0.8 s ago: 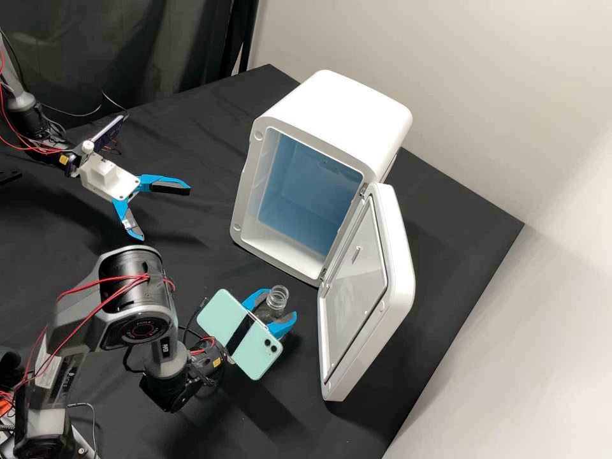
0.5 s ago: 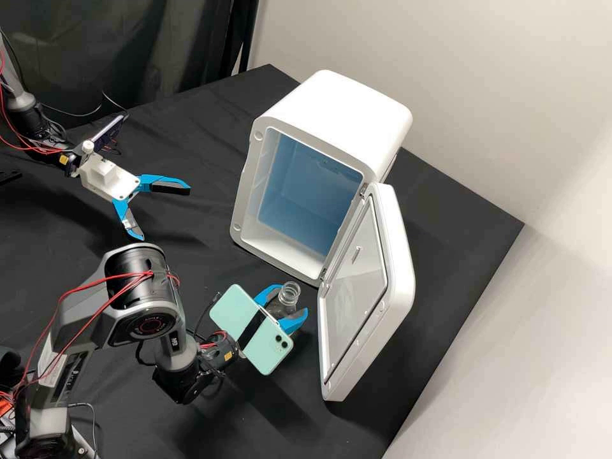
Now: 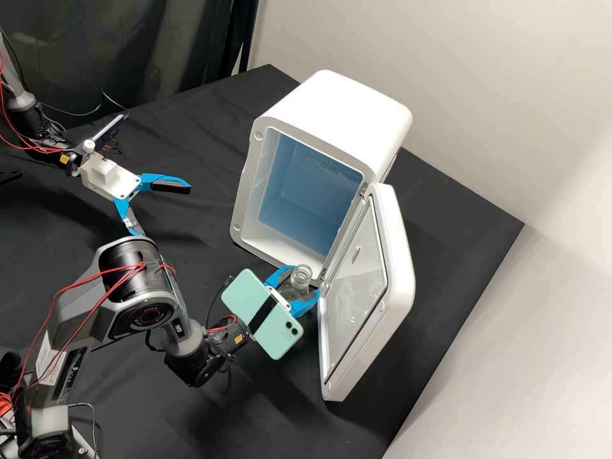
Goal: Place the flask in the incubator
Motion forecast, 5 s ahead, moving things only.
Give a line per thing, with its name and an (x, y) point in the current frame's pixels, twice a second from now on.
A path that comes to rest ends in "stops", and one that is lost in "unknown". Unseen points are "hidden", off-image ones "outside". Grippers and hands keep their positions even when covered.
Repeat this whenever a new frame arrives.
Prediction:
clear glass flask: (295, 286) (294, 265) (295, 249) (299, 244) (297, 236) (295, 228) (301, 221) (312, 214) (311, 207) (308, 201) (308, 200)
robot's right gripper: (303, 303) (302, 266) (309, 262) (296, 246) (304, 237) (321, 229) (312, 219) (313, 218) (312, 222) (308, 222) (295, 227)

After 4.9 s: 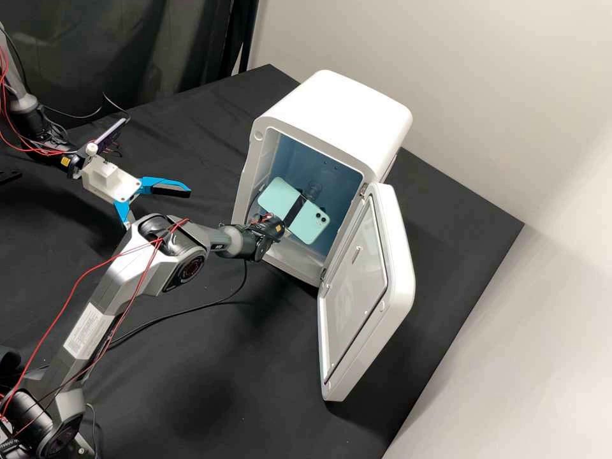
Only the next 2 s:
robot's right gripper: (313, 218) (313, 221) (309, 225) (298, 225) (281, 233)

